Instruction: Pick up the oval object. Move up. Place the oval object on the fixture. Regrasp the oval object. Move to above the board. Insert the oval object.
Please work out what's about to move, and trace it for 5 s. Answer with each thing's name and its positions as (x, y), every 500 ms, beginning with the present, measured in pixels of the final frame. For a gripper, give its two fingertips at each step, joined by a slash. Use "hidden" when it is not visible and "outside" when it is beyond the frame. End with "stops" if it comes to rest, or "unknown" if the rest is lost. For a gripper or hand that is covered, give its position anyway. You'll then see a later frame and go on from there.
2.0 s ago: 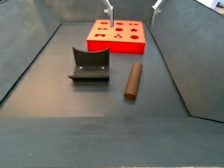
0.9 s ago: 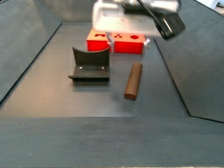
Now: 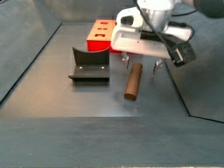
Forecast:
brown oval peg: (134, 81) (138, 82) (139, 81) (139, 81) (139, 76) (142, 66) (145, 50) (149, 32) (143, 34) (130, 37) (115, 40)
gripper: (128, 69)/(152, 73) (134, 72)/(145, 74) (135, 71)/(146, 73) (135, 71)/(146, 73) (135, 67)/(146, 69) (137, 56)/(149, 58) (139, 41)/(152, 44) (142, 24)/(156, 26) (136, 26)/(150, 27) (122, 30)/(136, 31) (111, 32)/(125, 33)

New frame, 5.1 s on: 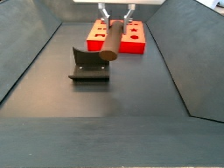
brown oval peg: (112, 41) (102, 35) (93, 30) (91, 32) (91, 37) (91, 44) (92, 52) stops
gripper: (108, 32)/(123, 33) (96, 18)/(110, 20) (87, 16)/(101, 17) (83, 15)/(96, 15) (85, 30)/(97, 30) (85, 36)/(97, 36) (84, 37)/(96, 36) (74, 27)/(101, 26) (69, 3)/(100, 3) (82, 2)/(113, 2) (97, 2)/(128, 2)

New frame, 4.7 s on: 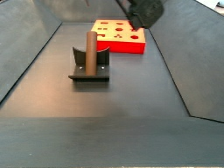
gripper: (89, 2)/(120, 2) (106, 8)/(136, 9) (115, 31)/(138, 34) (116, 36)/(136, 41) (118, 38)/(133, 40) (119, 40)/(129, 38) (124, 42)/(126, 33) (126, 43)/(126, 33) (126, 43)/(127, 33) (117, 43)/(119, 32) (106, 43)/(106, 33)

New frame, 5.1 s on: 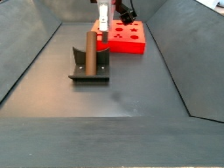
brown oval peg: (91, 53) (91, 53) (90, 51) (83, 38) (75, 18) (76, 4) (112, 2) hidden hidden hidden hidden
gripper: (105, 43)/(104, 33) (98, 43)/(95, 33) (92, 40)/(91, 36) (86, 25)/(85, 18) (80, 1)/outside outside outside outside outside outside outside

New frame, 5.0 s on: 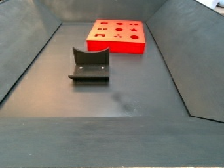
brown oval peg: hidden hidden (129, 0) (129, 1) (128, 1) (124, 2) (116, 6) (116, 7) (118, 8) stops

